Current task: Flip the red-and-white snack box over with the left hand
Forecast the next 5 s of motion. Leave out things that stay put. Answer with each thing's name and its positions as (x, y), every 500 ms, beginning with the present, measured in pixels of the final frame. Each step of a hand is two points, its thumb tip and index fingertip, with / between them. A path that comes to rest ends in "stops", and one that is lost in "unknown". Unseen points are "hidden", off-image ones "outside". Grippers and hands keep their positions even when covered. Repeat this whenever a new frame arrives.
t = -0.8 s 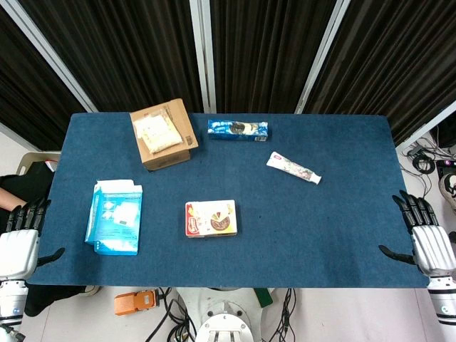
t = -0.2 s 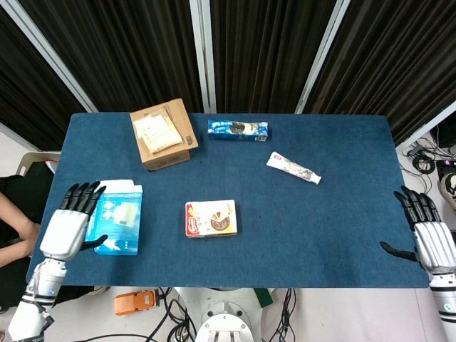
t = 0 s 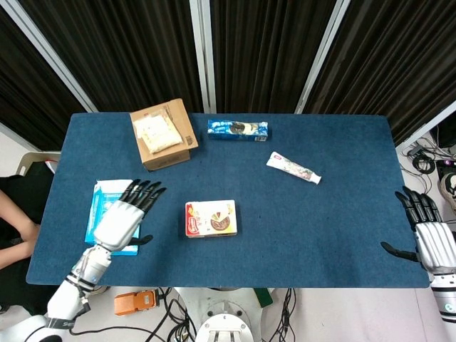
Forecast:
red-and-white snack box: (211, 219) (211, 219) (211, 219) (211, 219) (215, 217) (236, 204) (230, 192) (222, 195) (217, 194) (212, 194) (207, 194)
left robot hand: (152, 237)/(166, 188) (202, 242)/(220, 195) (224, 239)/(237, 192) (229, 237)/(235, 194) (232, 233)/(236, 195) (252, 218)/(251, 181) (242, 205)/(240, 165) (233, 207)/(231, 170) (225, 207)/(224, 169) (218, 208)/(216, 164) (212, 210)/(212, 161)
right robot hand: (381, 243)/(395, 192) (385, 244)/(399, 192) (386, 244)/(401, 193) stops

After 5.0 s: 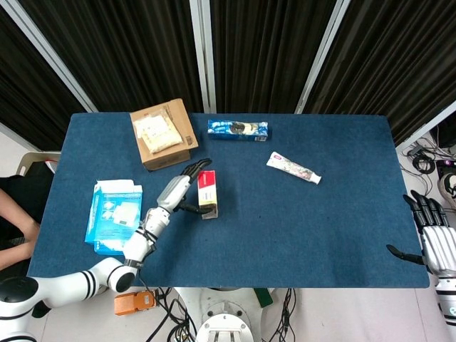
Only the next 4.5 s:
red-and-white snack box: (207, 194) (205, 195) (205, 195) (205, 195) (207, 191) (213, 188) (232, 189) (229, 197) (226, 199) (226, 199)
left robot hand: (212, 209)/(212, 161) (204, 214)/(213, 165) (198, 216)/(212, 164) (204, 214)/(214, 166) (205, 205)/(211, 163) (210, 198)/(211, 161) (222, 200)/(221, 163) (216, 210)/(216, 170) (196, 212)/(199, 166) (180, 209)/(180, 162)

